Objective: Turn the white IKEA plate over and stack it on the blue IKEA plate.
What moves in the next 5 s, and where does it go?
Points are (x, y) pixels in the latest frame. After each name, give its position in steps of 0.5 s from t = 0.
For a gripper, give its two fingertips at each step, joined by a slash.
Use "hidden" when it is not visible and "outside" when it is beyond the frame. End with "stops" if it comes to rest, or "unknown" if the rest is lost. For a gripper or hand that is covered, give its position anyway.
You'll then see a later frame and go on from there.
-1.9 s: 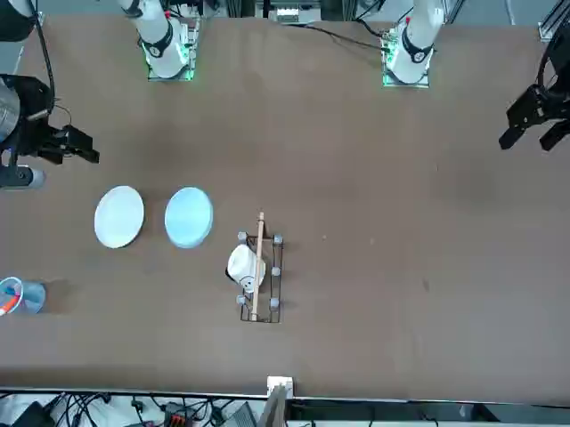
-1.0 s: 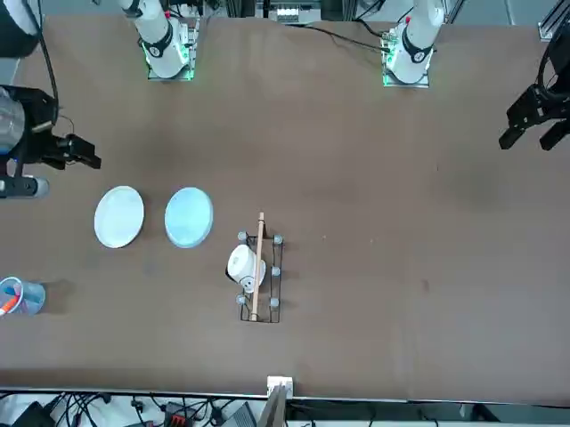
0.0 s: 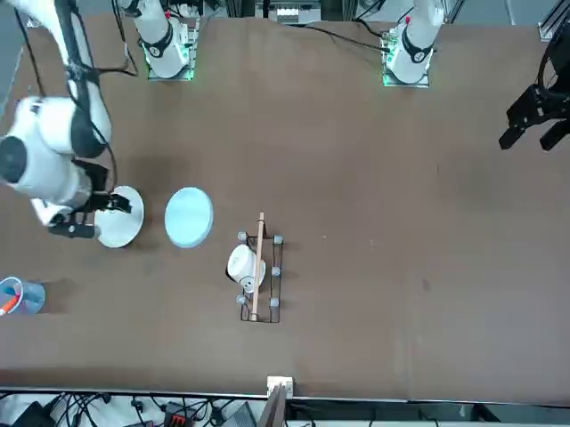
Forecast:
white plate: (119, 217) (119, 217) (119, 217) (119, 217) (118, 212) (113, 212) (107, 211) (136, 200) (170, 189) (193, 192) (208, 197)
left gripper: (130, 210)/(107, 207) (148, 202)/(127, 197) (151, 197)/(134, 194) (153, 203)/(138, 197) (148, 206)/(139, 202) (141, 211)/(135, 207) (134, 204)/(128, 202) (153, 189)/(149, 190) (176, 172)/(174, 175) (189, 168)/(188, 172) (198, 168)/(196, 173)

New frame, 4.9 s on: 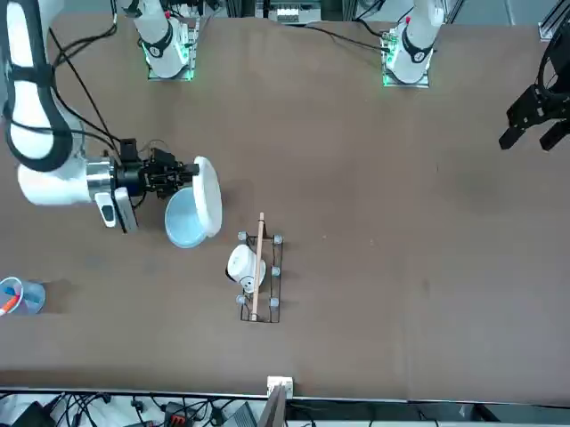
white plate: (208, 197) (209, 199) (208, 201) (205, 201) (202, 201) (194, 203) (184, 205) (180, 211) (181, 218) stops
left gripper: (198, 168)/(196, 173) (198, 170)/(196, 175) (197, 171)/(195, 176) (193, 171)/(191, 176) (189, 172)/(187, 177) (179, 173)/(177, 179) (167, 175)/(166, 187) (157, 177)/(158, 199) (140, 176)/(143, 204) (119, 183)/(117, 211) (118, 198)/(107, 221)

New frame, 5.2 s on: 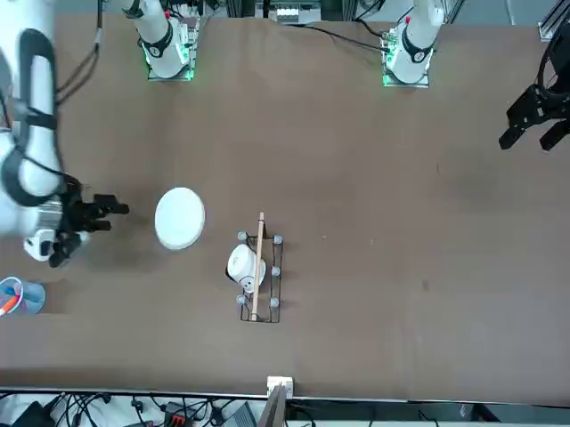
left gripper: (128, 209)/(110, 226) (154, 216)/(135, 222) (159, 214)/(141, 218) (158, 214)/(142, 217) (158, 215)/(150, 219) (158, 215)/(153, 219) (156, 215)/(152, 219) (147, 212)/(143, 215) (129, 201)/(125, 203) (124, 194)/(122, 196) (131, 191)/(125, 193)

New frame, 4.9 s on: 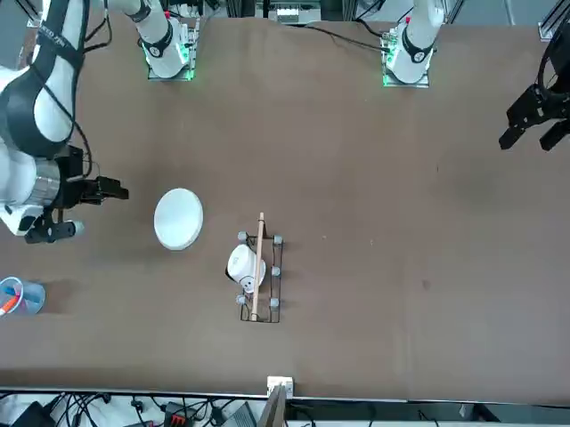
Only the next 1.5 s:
left gripper: (129, 193)/(126, 196) (138, 186)/(120, 187) (111, 162)/(80, 164) (97, 150)/(61, 152)

